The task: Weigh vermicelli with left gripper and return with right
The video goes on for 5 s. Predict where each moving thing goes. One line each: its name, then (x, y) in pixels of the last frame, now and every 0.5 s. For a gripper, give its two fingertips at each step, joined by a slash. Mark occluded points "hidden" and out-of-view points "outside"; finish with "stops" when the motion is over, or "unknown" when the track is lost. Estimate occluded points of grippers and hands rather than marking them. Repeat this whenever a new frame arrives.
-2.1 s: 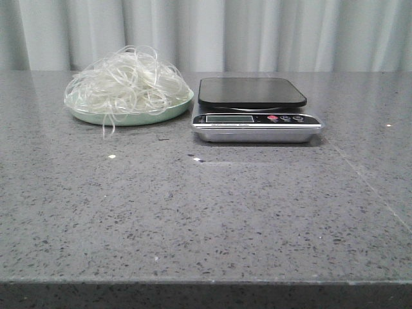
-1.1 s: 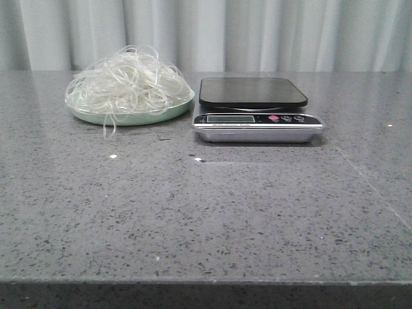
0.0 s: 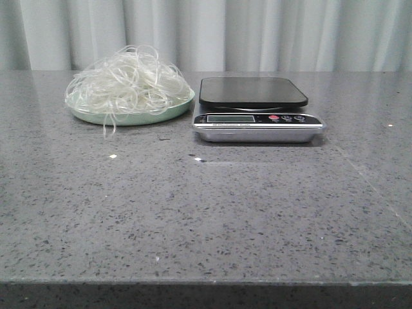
white vermicelli bundle: (128, 84) (128, 84) (128, 84) (127, 85) (162, 77) (197, 70) (225, 64) stops
left gripper: outside outside (99, 67)/(151, 70) (118, 70)/(144, 77) outside outside outside outside outside outside outside

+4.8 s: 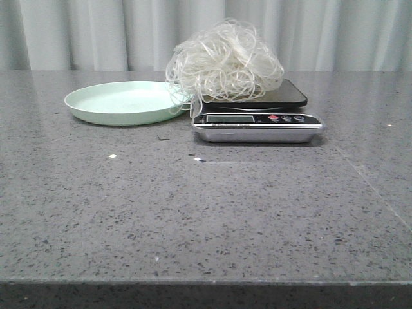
white vermicelli bundle: (225, 64) (225, 64) (225, 64) (225, 64) (224, 64) (220, 63) (216, 61) (186, 68) (155, 76) (125, 83) (125, 83)

